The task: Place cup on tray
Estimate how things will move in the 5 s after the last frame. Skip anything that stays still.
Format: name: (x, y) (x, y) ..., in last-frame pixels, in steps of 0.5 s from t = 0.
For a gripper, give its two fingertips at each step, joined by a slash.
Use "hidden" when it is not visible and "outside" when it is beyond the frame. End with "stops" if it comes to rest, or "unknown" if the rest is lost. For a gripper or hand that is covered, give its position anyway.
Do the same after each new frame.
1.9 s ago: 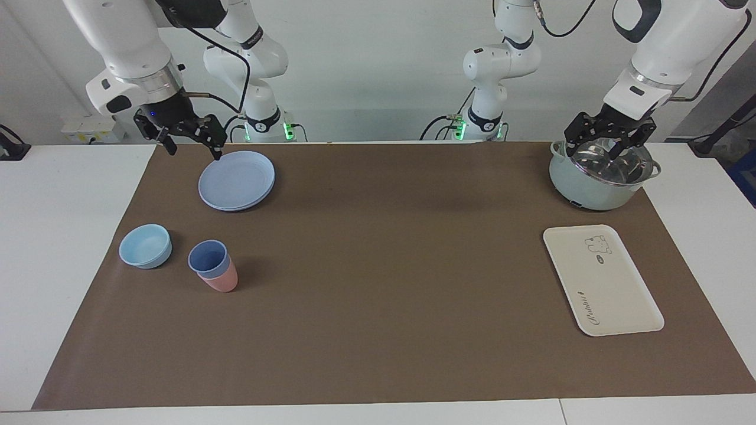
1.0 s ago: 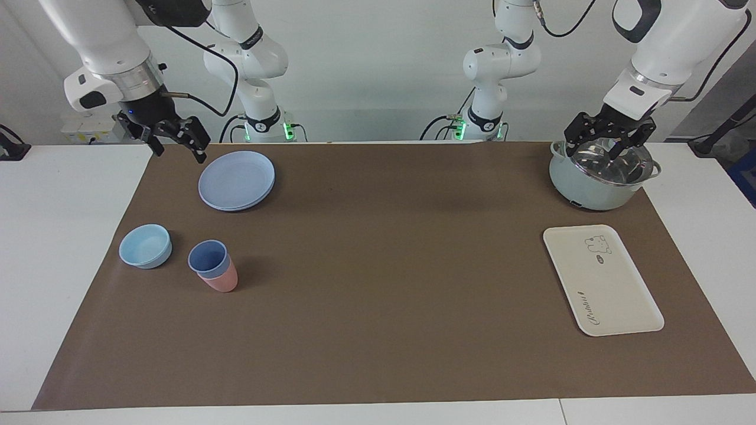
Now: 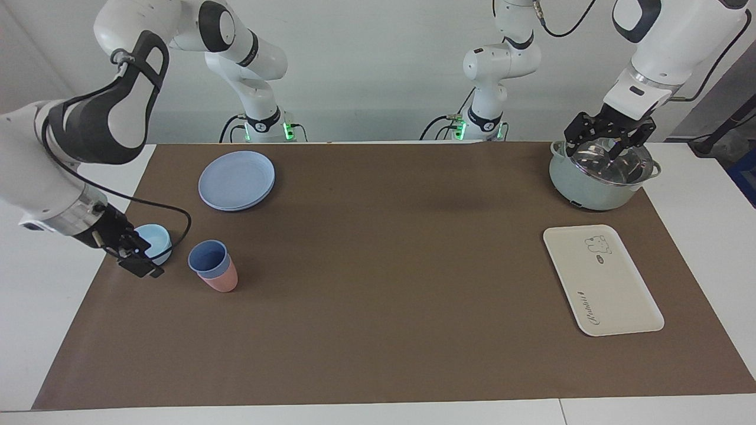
blue cup: (213, 264) (213, 264) (213, 264) (218, 266) (234, 258) (256, 248) (294, 234) (335, 218) (357, 213) stops
pink cup: (216, 270) (216, 270) (216, 270) (222, 271) (236, 265) (256, 256) (293, 242) (333, 228) (353, 223) stops
robot's left gripper: (571, 153)/(611, 155) (571, 153)/(611, 155) (571, 153)/(611, 155) (571, 153)/(611, 155) (571, 153)/(611, 155) (571, 153)/(611, 155) (533, 158)/(572, 159) (419, 162)/(450, 157) (387, 166)/(406, 163) (372, 193)/(387, 187) (357, 199)/(370, 194)
robot's right gripper: (148, 250)/(160, 274) (182, 278)/(190, 303) (204, 275)/(212, 300) (221, 268)/(227, 293) (232, 261)/(239, 285) (253, 253)/(260, 274) (292, 238)/(304, 257) (333, 218)/(345, 239) (349, 222)/(359, 244) stops

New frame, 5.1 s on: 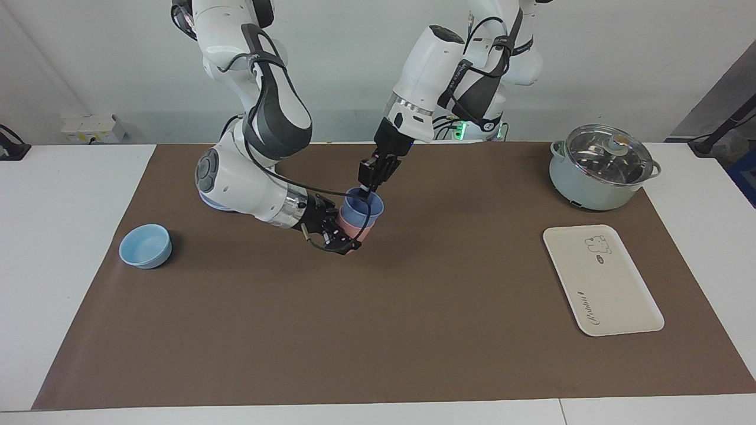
blue cup: (358, 215) (358, 212) (414, 162) (524, 184) (590, 226) (602, 249) stops
pink cup: (354, 226) (352, 227) (343, 234) (285, 250) (248, 258) (237, 266) (230, 271) stops
robot's left gripper: (360, 200)/(368, 197) (372, 197)/(373, 197) (417, 148)/(418, 147) (556, 166)/(557, 166) (612, 226)/(613, 225) (619, 239)/(619, 238) (620, 239)/(632, 235) (601, 199)/(635, 198) (538, 188)/(576, 194) (551, 152)/(592, 156) (558, 153)/(598, 157)
robot's right gripper: (348, 223)/(358, 246) (347, 226)/(356, 248) (342, 230)/(347, 254) (288, 246)/(286, 271) (252, 254)/(248, 278) (247, 264)/(240, 287) (243, 265)/(234, 290) (215, 262)/(203, 289) (181, 237)/(191, 257) (198, 216)/(231, 225) (195, 179)/(232, 185)

